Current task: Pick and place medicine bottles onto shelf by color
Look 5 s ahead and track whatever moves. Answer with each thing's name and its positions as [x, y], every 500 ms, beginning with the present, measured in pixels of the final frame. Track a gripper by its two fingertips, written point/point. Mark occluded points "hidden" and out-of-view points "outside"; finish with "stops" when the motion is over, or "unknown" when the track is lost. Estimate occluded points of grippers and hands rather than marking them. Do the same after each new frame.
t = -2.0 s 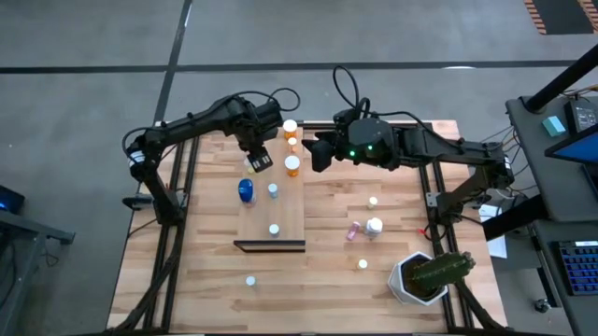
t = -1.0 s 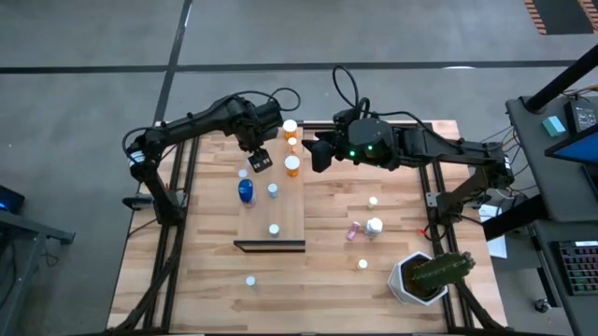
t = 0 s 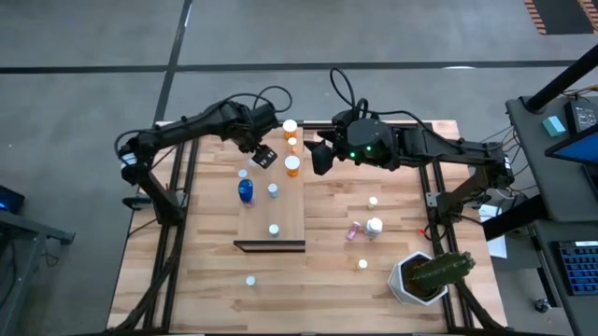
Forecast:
white bottle with pink label: [255, 161] [257, 139] [260, 117] [245, 105] [245, 110] [266, 111] [267, 109] [268, 109] [288, 120] [318, 136] hidden
robot's left gripper: [251, 146]/[261, 155] [254, 153]/[261, 159] [258, 134]/[264, 139] [246, 93]/[244, 105] [252, 100]/[246, 112] [270, 102]/[264, 113] [270, 99]/[264, 110] [273, 100]/[266, 112] [276, 110]/[264, 129] [261, 101]/[254, 117] [234, 96]/[225, 114]
robot's right gripper: [305, 143]/[316, 134] [306, 140]/[318, 131] [306, 140]/[318, 131] [274, 161]/[281, 140] [272, 134]/[284, 112] [268, 128]/[281, 109] [270, 124]/[280, 111] [272, 122]/[279, 112] [284, 120]/[292, 110] [326, 188]/[331, 184] [312, 195]/[319, 192]

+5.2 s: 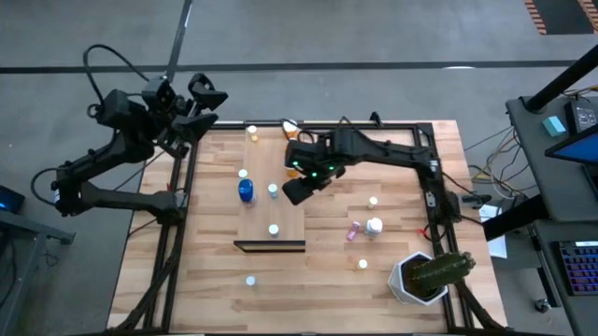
robot's left gripper: [227, 96]/[218, 114] [236, 97]/[227, 115] [238, 97]/[230, 115] [237, 99]/[227, 116] [227, 102]/[216, 119] [232, 102]/[220, 120] [237, 102]/[226, 119] [241, 103]/[230, 120] [239, 102]/[229, 119] [254, 121]/[246, 134] [293, 156]/[286, 172]
robot's right gripper: [303, 194]/[309, 190] [298, 191]/[304, 187] [293, 193]/[303, 186] [315, 194]/[324, 184] [331, 227]/[335, 214] [339, 233]/[343, 221] [331, 229]/[336, 219] [320, 226]/[333, 218] [326, 225]/[332, 220] [320, 196]/[323, 189] [305, 176]/[306, 169]

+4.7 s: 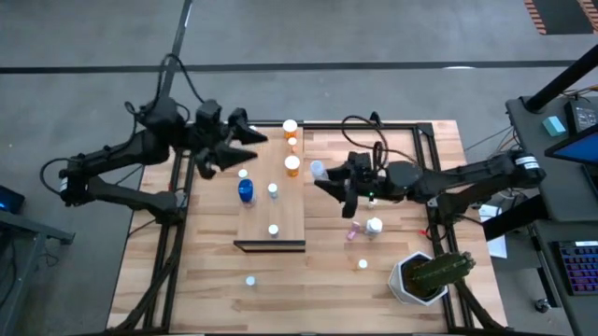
white bottle with pink label: [319, 173] [312, 172] [306, 171] [299, 170] [273, 158] [255, 149] [253, 146] [258, 146] stops
robot's left gripper: [267, 139]/[257, 154] [301, 161]/[297, 178] [302, 160]/[300, 176] [303, 164]/[302, 173] [271, 145]/[272, 153] [258, 146]/[261, 152] [255, 146]/[255, 154] [263, 143]/[262, 149] [263, 143]/[262, 151] [263, 142]/[262, 151] [262, 136]/[261, 148]
robot's right gripper: [314, 182]/[316, 175] [298, 178]/[300, 170] [295, 178]/[296, 170] [294, 177]/[296, 169] [300, 173]/[305, 161] [298, 178]/[304, 165] [294, 182]/[301, 170] [294, 178]/[301, 168] stops

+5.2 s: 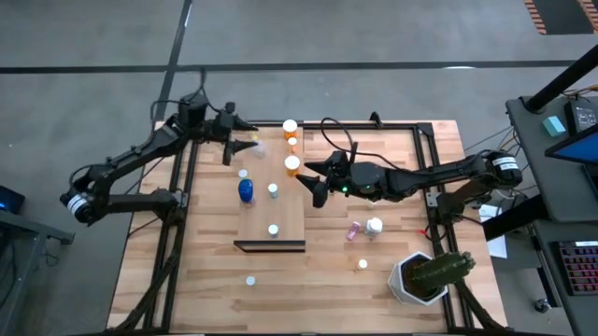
robot's left gripper: [258, 131]/[258, 143] [219, 97]/[220, 111] [192, 88]/[190, 102] [193, 84]/[193, 97] [196, 80]/[197, 92] [197, 85]/[195, 96] [199, 87]/[197, 98] [195, 88]/[192, 100] stops
robot's right gripper: [296, 175]/[304, 164] [355, 184]/[370, 182] [363, 197]/[377, 192] [368, 204]/[381, 201] [365, 202]/[372, 201] [354, 195]/[360, 193] [310, 188]/[315, 186] [304, 184]/[309, 180] [293, 185]/[297, 182] [291, 189]/[298, 183] [287, 189]/[297, 181]

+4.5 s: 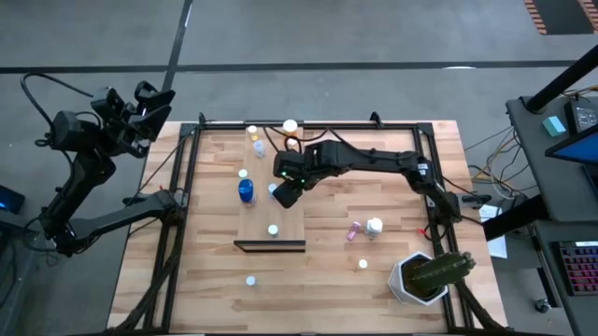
robot's left gripper: [193, 89]/[190, 100] [193, 89]/[190, 100] [191, 88]/[186, 98] [178, 59]/[166, 71] [264, 90]/[247, 99] [252, 240]/[255, 246] [237, 307]/[247, 311] [238, 295]/[254, 298] [242, 281]/[258, 285] [244, 280]/[257, 283] [248, 281]/[254, 282]
robot's right gripper: [291, 189]/[298, 183] [287, 189]/[297, 181] [294, 177]/[301, 165] [314, 192]/[317, 179] [345, 187]/[347, 174] [358, 184]/[360, 172] stops

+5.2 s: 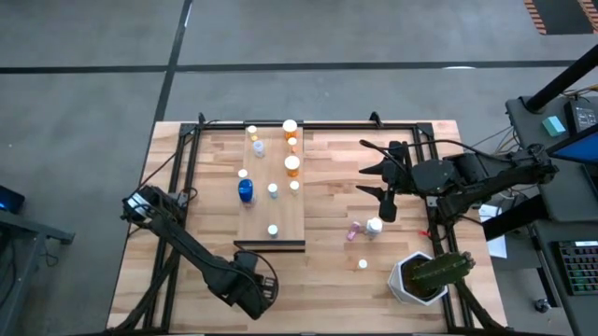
small white-capped clear vial: hidden [266, 317] [281, 246] [291, 203] hidden hidden hidden hidden hidden hidden [255, 167]
robot's left gripper: [249, 282]/[255, 284] [261, 308]/[267, 311] [280, 273]/[283, 277] [262, 175]/[267, 178] [258, 150]/[263, 154] [252, 160]/[256, 165] [249, 165]/[255, 168] [252, 162]/[258, 165] [252, 162]/[258, 166] [247, 161]/[258, 167] [274, 142]/[285, 146]
robot's right gripper: [356, 186]/[358, 174] [356, 186]/[358, 174] [356, 186]/[358, 174] [356, 186]/[358, 173] [355, 176]/[359, 164] [350, 174]/[354, 162] [347, 176]/[351, 164] [347, 176]/[351, 164] [347, 176]/[351, 164] [347, 176]/[352, 165] [346, 185]/[350, 175]

